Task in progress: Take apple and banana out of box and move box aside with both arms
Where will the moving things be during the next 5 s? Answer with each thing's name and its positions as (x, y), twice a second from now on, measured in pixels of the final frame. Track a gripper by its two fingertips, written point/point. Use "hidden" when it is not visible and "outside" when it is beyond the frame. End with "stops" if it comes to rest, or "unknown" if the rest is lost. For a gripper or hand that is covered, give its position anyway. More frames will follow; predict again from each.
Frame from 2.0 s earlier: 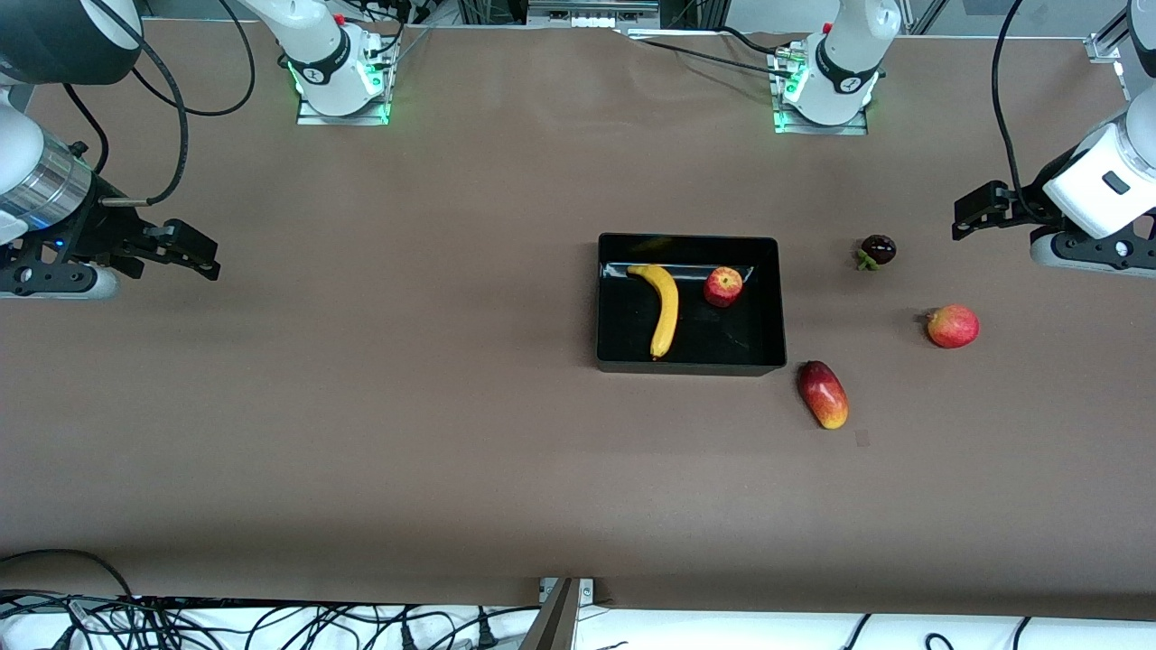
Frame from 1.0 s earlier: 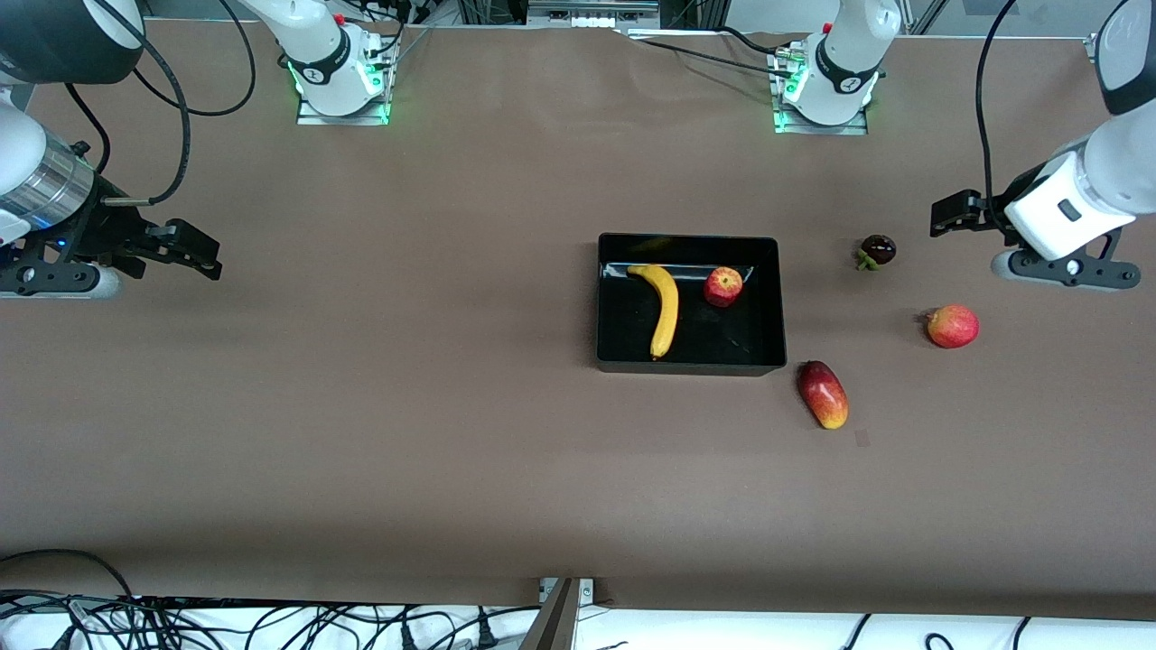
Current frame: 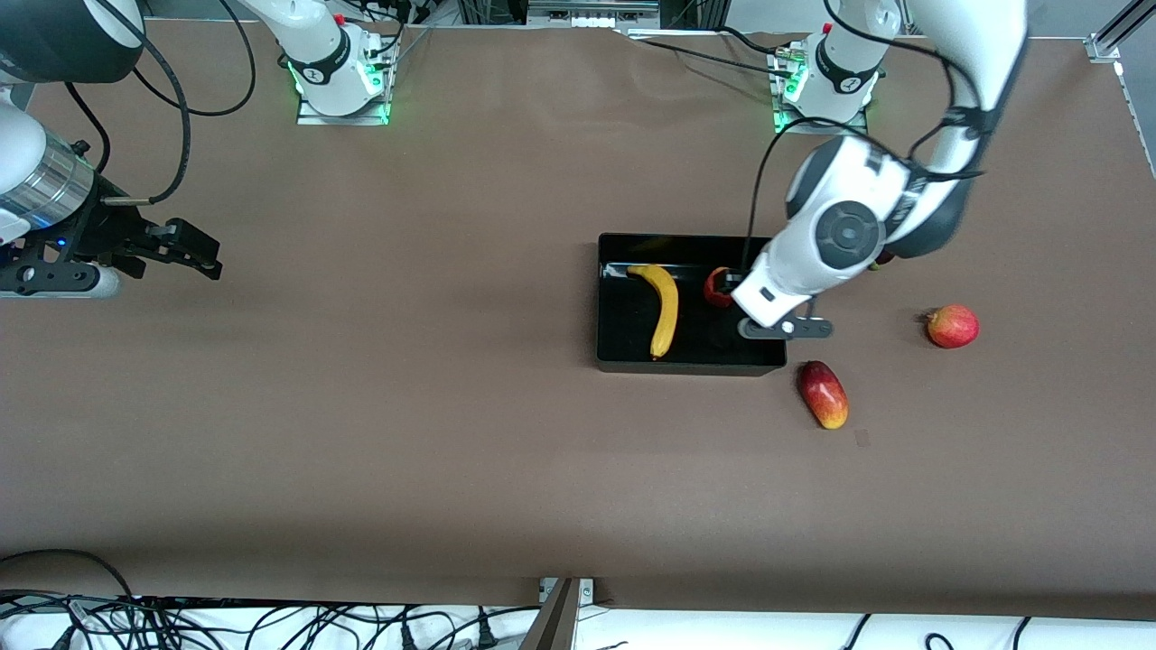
small red apple: (722, 285) (722, 285) (722, 285) hidden hidden hidden (865, 294) (833, 297) stops
robot's left gripper: (724, 289)/(775, 290) (707, 283)/(753, 286) (708, 285)/(752, 289) (709, 287)/(743, 290) (709, 290)/(743, 292) (730, 290)/(769, 290) (845, 296)/(884, 301) (814, 297)/(847, 303) (812, 293)/(859, 300) (786, 276)/(840, 291) (660, 293)/(708, 300)

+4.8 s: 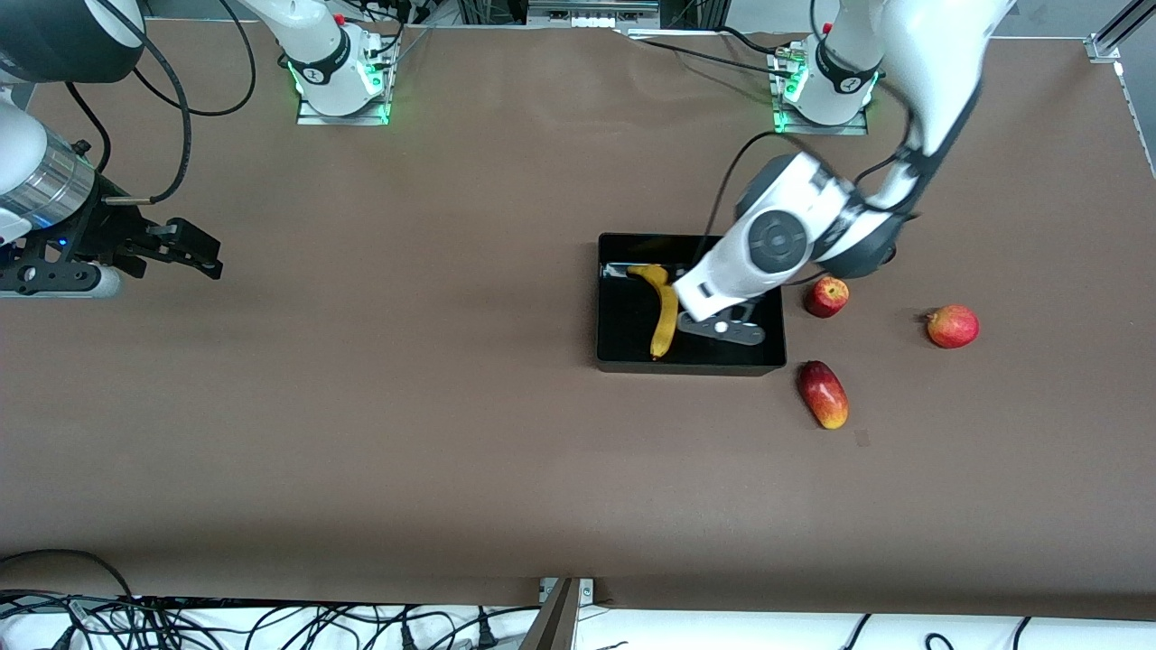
yellow banana: (661, 307) (661, 307) (661, 307) (677, 312) (742, 304) (790, 322) (837, 343) (884, 363) stops
robot's left gripper: (685, 285)/(734, 296) (653, 302)/(698, 307) (657, 304)/(680, 306) (674, 309)/(691, 310) (743, 303)/(764, 302) (888, 335)/(907, 338) (892, 360)/(909, 363) (885, 357)/(928, 366) (918, 333)/(981, 346) (968, 283)/(1042, 294) (991, 266)/(1067, 266)

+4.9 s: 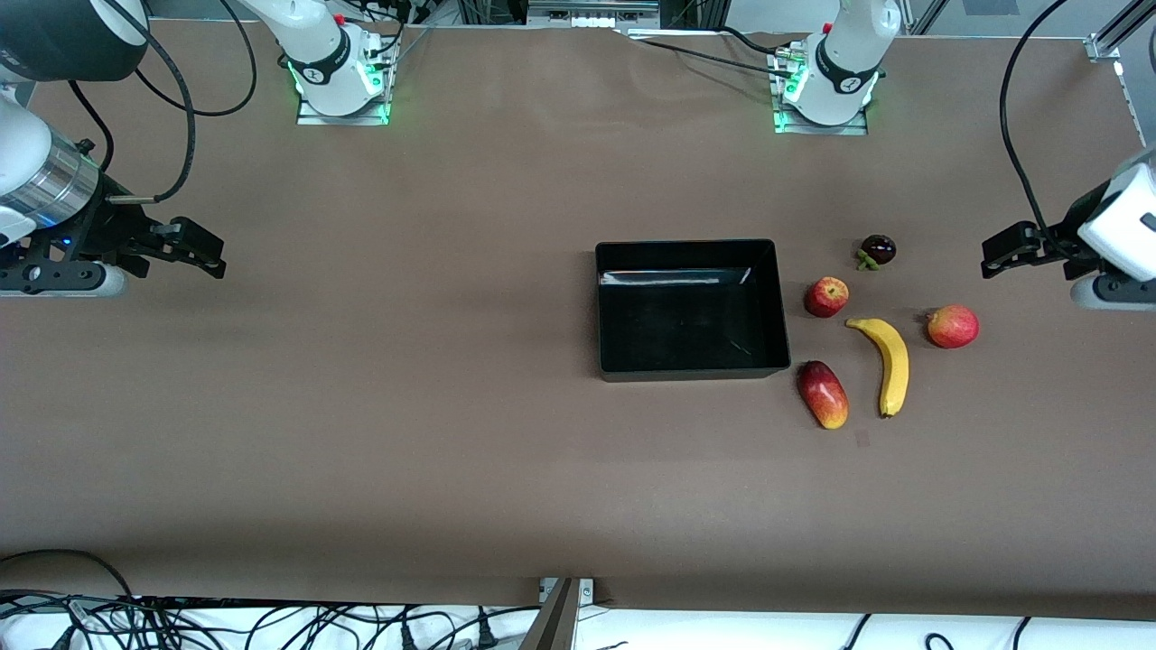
black rectangular box: (692, 309) (692, 309) (692, 309) (692, 309) (692, 309) (692, 309) (659, 326) (573, 346) (449, 354) (349, 351) (329, 343)
robot's left gripper: (987, 270)/(1063, 272) (991, 239)/(1066, 239) (981, 238)/(1055, 239) stops
robot's right gripper: (145, 270)/(217, 271) (159, 270)/(232, 269) (296, 269)/(360, 257) (508, 273)/(562, 267) (564, 279)/(613, 275) (581, 293)/(600, 291) (577, 306)/(580, 306) (472, 332)/(476, 331) (335, 361)/(338, 360) (244, 348)/(247, 347) (234, 331)/(237, 331)

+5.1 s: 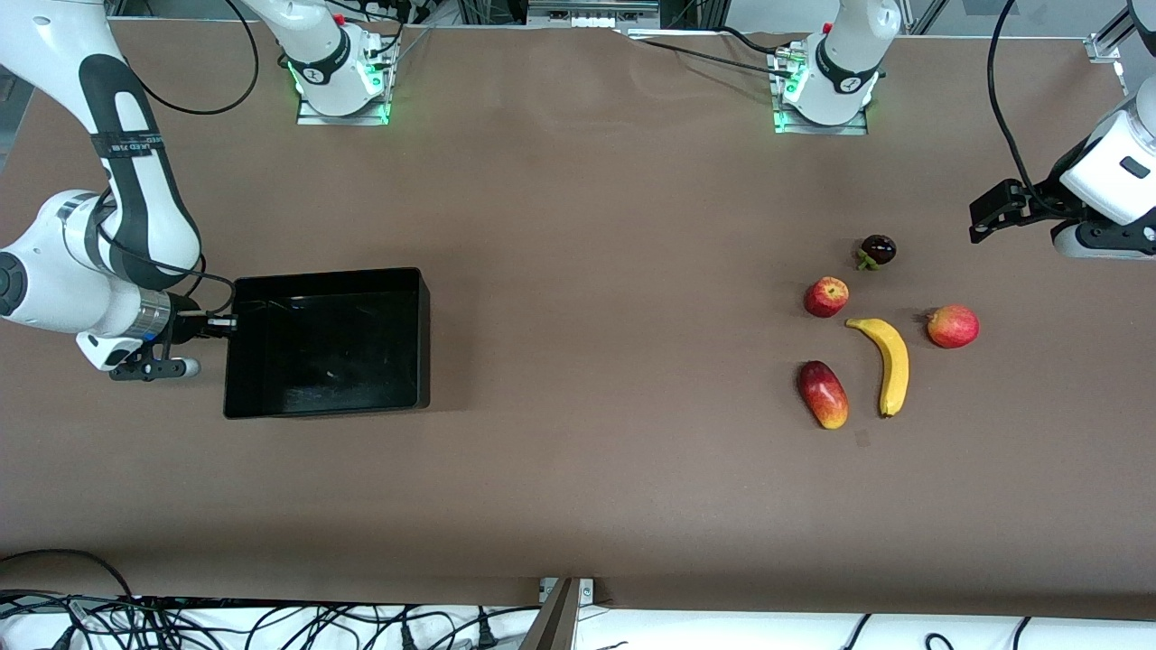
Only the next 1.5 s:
robot's right gripper: (233, 330)/(236, 330) (221, 336)/(238, 335) (147, 361)/(209, 348) (129, 275)/(196, 264)

